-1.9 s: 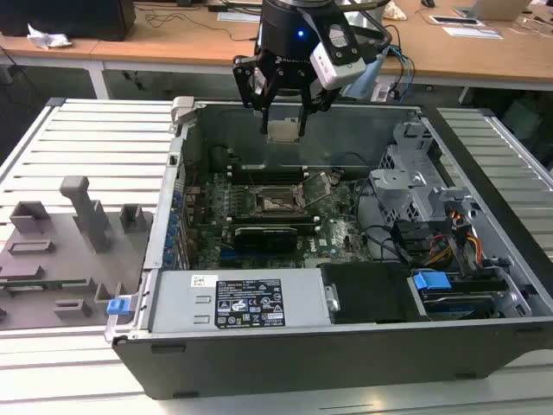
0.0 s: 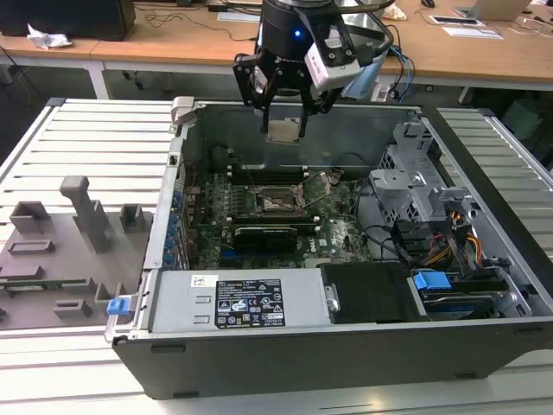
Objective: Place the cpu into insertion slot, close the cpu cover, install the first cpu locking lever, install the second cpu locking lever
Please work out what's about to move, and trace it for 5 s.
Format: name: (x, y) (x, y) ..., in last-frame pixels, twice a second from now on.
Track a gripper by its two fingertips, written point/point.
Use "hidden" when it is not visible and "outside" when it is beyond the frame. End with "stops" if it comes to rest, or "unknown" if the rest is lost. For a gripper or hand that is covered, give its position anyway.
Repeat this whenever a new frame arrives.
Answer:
square silver CPU: (283, 131) (283, 132) (283, 132) (283, 133) (283, 133) (283, 134) (283, 135) (283, 137) (283, 140) stops
gripper: (298, 134)/(267, 131) (298, 135)/(268, 131) (299, 136)/(269, 131) (299, 137)/(269, 130) (300, 137)/(270, 130) (300, 139)/(271, 131) (301, 142)/(273, 131) (301, 143)/(274, 132) (300, 146)/(275, 134) (300, 150)/(275, 138) (300, 152)/(276, 139)

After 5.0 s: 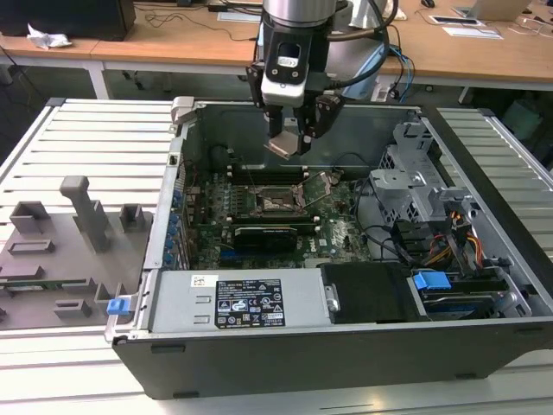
square silver CPU: (283, 144) (283, 147) (283, 149) (283, 151) (283, 153) (283, 157) (283, 162) (283, 163) (283, 165) (283, 169) (282, 172)
gripper: (300, 152)/(276, 139) (300, 155)/(278, 141) (299, 158)/(280, 142) (298, 162)/(282, 145) (297, 165)/(283, 147) (295, 170)/(285, 152) (294, 174)/(287, 155) (293, 176)/(288, 156) (292, 178)/(288, 159) (291, 181)/(287, 162) (291, 185)/(287, 166)

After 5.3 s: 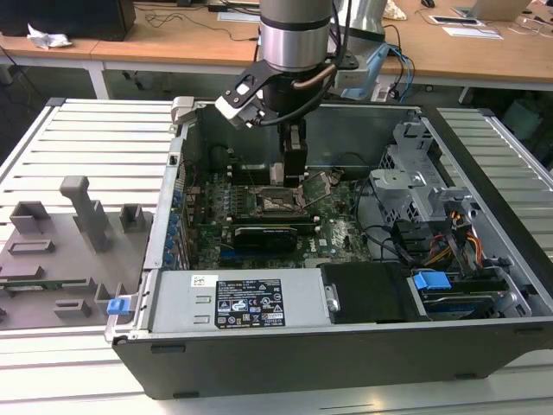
square silver CPU: (282, 174) (281, 177) (281, 180) (281, 183) (281, 186) (280, 187) (280, 187) (279, 186) (278, 190) (277, 194) (277, 195)
gripper: (290, 187)/(288, 168) (289, 191)/(287, 172) (289, 194)/(286, 175) (289, 196)/(285, 177) (289, 199)/(285, 180) (289, 200)/(284, 181) (288, 197)/(283, 179) (286, 198)/(283, 180) (284, 201)/(282, 184) stops

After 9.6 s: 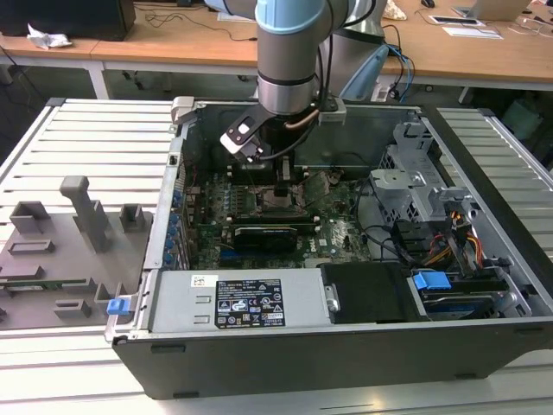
gripper: (280, 197)/(280, 194) (280, 194)/(280, 194) (280, 194)/(280, 193) (281, 192)/(281, 192) (281, 190)/(281, 190) (281, 184)/(281, 183) (282, 185)/(282, 185) (286, 184)/(286, 184) (289, 180)/(289, 179) (298, 180)/(298, 179) (305, 180)/(305, 179)

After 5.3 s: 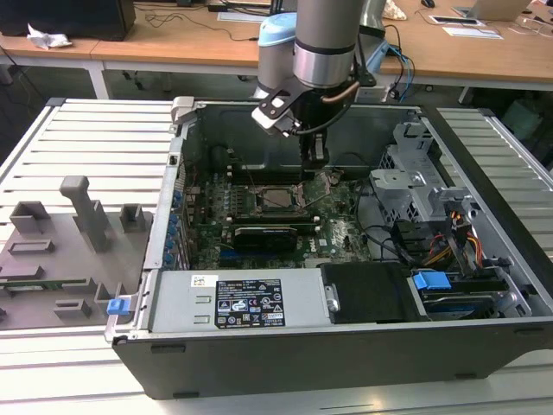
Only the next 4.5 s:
metal CPU socket cover: (315, 188) (315, 188) (315, 188) (315, 188) (315, 188) (315, 188) (310, 189) (283, 197) (277, 199) (277, 199)
gripper: (306, 179)/(306, 179) (313, 179)/(313, 178) (320, 179)/(320, 178) (329, 179)/(329, 179) (337, 179)/(337, 179) (340, 181)/(340, 180) (339, 185)/(339, 184) (333, 184)/(333, 183) (330, 183)/(330, 182) (325, 183)/(325, 182)

